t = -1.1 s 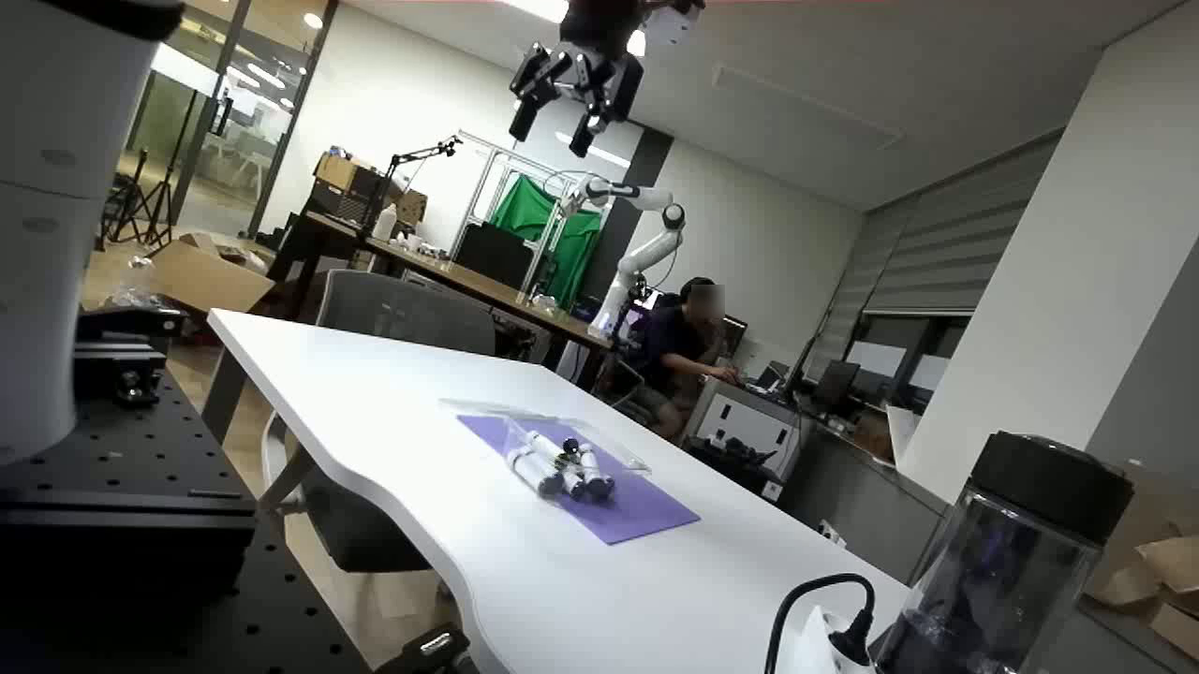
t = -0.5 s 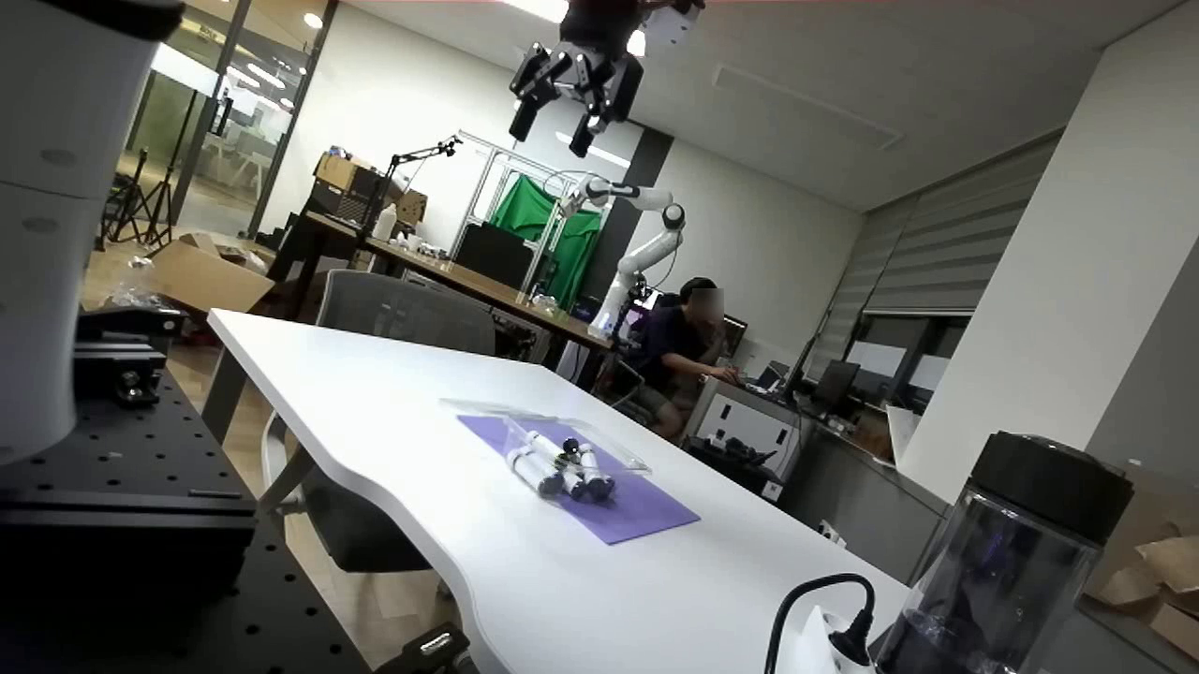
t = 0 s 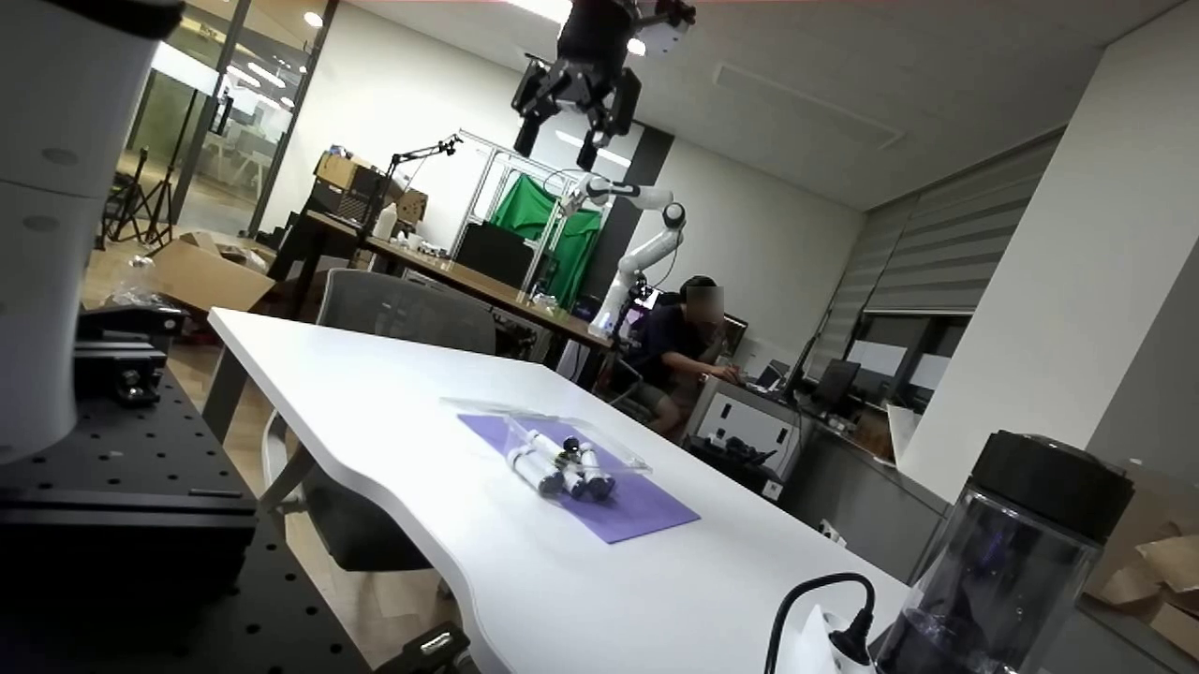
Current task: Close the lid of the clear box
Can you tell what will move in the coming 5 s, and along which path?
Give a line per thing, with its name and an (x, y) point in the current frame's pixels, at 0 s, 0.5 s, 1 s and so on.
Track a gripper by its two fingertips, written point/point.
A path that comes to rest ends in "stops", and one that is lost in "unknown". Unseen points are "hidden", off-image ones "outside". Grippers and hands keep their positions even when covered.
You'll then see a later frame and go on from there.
gripper: (582, 171)/(525, 158) (553, 250)/(489, 248) (554, 266)/(489, 266) (554, 264)/(489, 265) (545, 267)/(483, 274) (524, 303)/(477, 323) (501, 348)/(462, 374) (483, 380)/(441, 405) (475, 383)/(430, 409) (480, 374)/(436, 403) (500, 373)/(458, 404)

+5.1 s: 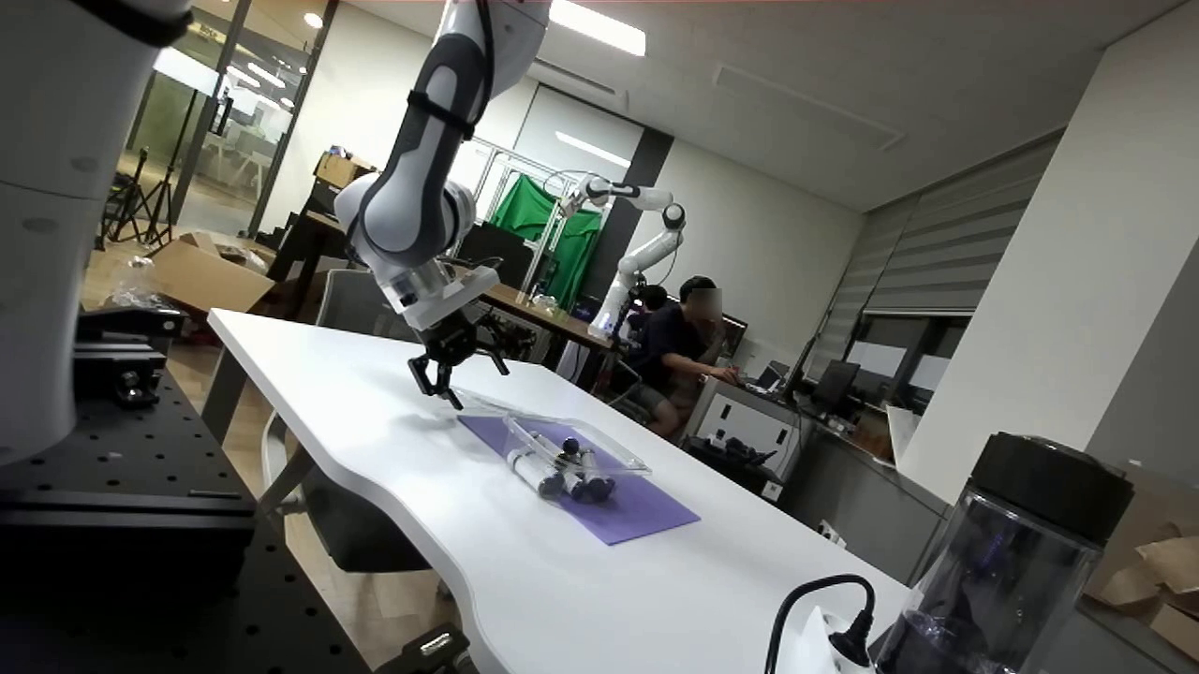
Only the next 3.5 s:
clear plastic box lid: (502, 416) (514, 400) (539, 382) (557, 372) (567, 368) (573, 387) (577, 414) (581, 440)
gripper: (503, 374)/(462, 405) (525, 364)/(485, 397) (558, 337)/(523, 374) (595, 297)/(565, 338) (624, 281)/(591, 325) (673, 321)/(623, 363) (728, 342)/(665, 380) (713, 300)/(643, 314)

